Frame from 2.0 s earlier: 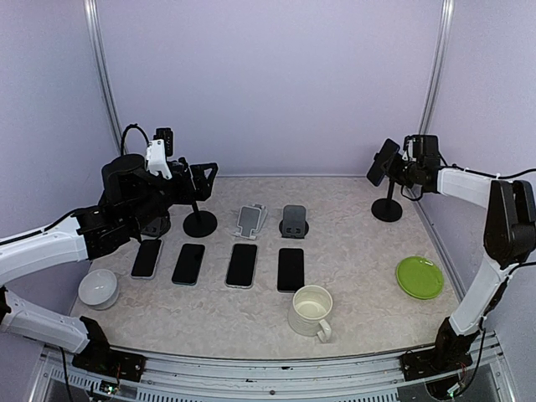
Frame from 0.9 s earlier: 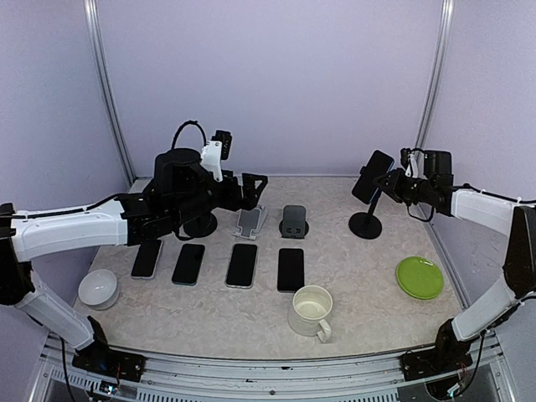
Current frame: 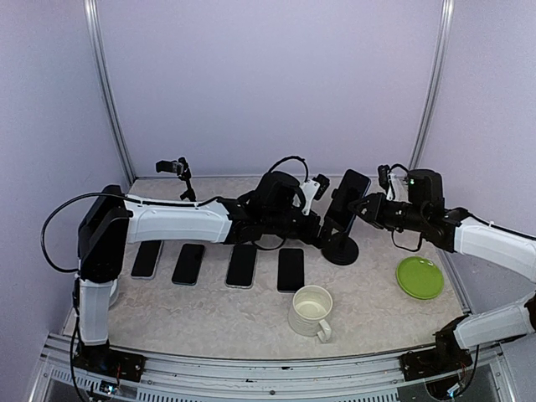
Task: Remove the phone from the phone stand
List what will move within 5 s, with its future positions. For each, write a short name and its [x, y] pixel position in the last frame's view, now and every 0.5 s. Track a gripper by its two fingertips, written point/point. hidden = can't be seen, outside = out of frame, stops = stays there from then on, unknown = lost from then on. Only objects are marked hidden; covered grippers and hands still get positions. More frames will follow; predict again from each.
black phone with blue edge: [348, 200] [347, 203] [347, 203] [346, 203] [344, 202] [344, 202] [341, 203] [339, 204] [340, 205] [345, 202] [335, 201]
robot's left gripper: [316, 218]/[342, 232] [331, 216]/[355, 230] [338, 218]/[354, 230] [337, 218]/[354, 229] [335, 217]/[352, 228] [334, 217]/[351, 227] [331, 217]/[348, 227] [329, 218]/[346, 227] [332, 221]/[347, 230] [349, 231]/[362, 243] [331, 214]/[347, 226]

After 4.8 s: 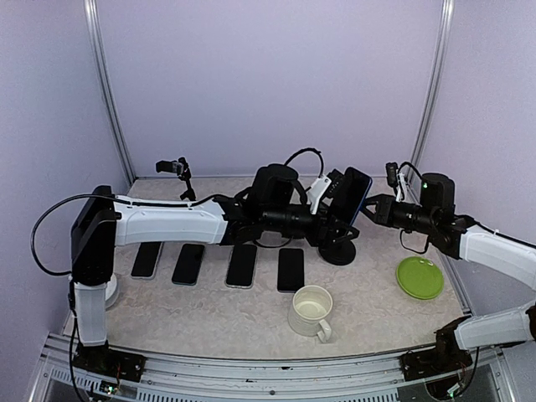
black phone with blue edge: [348, 200] [319, 197] [308, 182] [302, 185] [301, 185] [299, 186] [304, 188] [309, 191] [310, 191] [311, 195] [327, 198]
black pole phone stand with round base: [342, 229] [343, 224] [347, 210] [342, 204] [338, 202] stops
robot's left gripper: [343, 220]/[356, 233] [312, 217]/[329, 227] [302, 202]/[321, 213] [296, 204]/[314, 215] [295, 204]/[314, 214] [294, 205]/[313, 215] [294, 204]/[315, 212] [302, 209]/[324, 218] [301, 208]/[324, 217] [297, 207]/[328, 220] [297, 215]/[327, 231]
robot's right gripper: [358, 204]/[361, 205] [359, 197]/[362, 198] [357, 176]/[361, 177] [349, 176]/[353, 177] [345, 176]/[351, 178] [348, 168]/[362, 171] [334, 191]/[344, 191] [322, 199]/[328, 200] [315, 205]/[316, 205] [317, 205]/[317, 205] [334, 203]/[335, 204]

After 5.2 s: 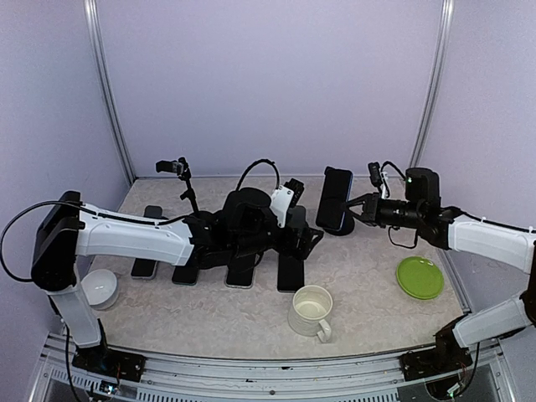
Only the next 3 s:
black phone with blue edge: [334, 199] [339, 238] [340, 258] [342, 260] stops
robot's left gripper: [292, 218]/[322, 235] [276, 205]/[306, 219] [270, 206]/[300, 219] [267, 207]/[297, 220] [265, 206]/[295, 218] [252, 197]/[282, 206] [222, 192]/[252, 196]
robot's right gripper: [342, 206]/[343, 207] [349, 243]/[349, 243] [349, 262]/[350, 262] [351, 261]/[352, 262] [354, 259]/[360, 264] [355, 237]/[370, 246] [363, 200]/[379, 203]

